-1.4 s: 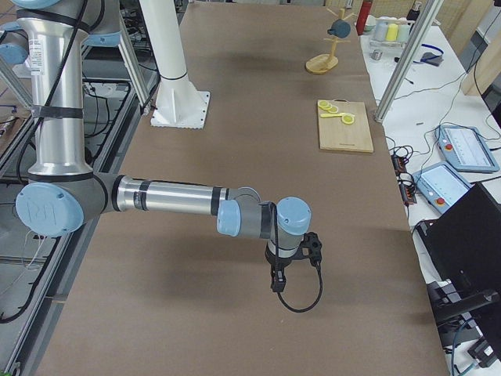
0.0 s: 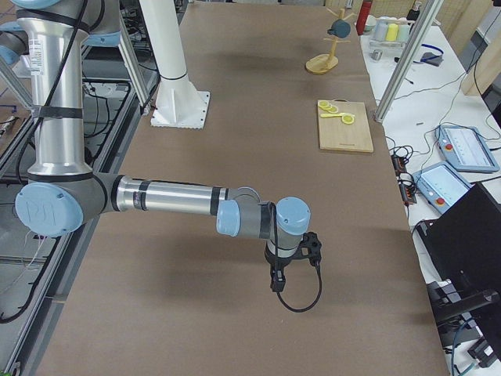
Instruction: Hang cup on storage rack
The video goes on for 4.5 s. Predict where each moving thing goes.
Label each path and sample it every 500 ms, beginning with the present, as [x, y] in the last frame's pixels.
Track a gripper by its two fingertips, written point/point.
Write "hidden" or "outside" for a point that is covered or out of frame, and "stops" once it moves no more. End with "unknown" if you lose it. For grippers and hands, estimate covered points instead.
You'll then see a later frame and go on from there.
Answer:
robot's right gripper: [272, 258]/[274, 286] [272, 256]/[275, 284] [272, 256]/[275, 283] [271, 252]/[274, 280] [270, 251]/[274, 278] [269, 249]/[273, 277] [267, 249]/[270, 276] [264, 249]/[267, 276] [262, 249]/[265, 277] [261, 250]/[263, 277]

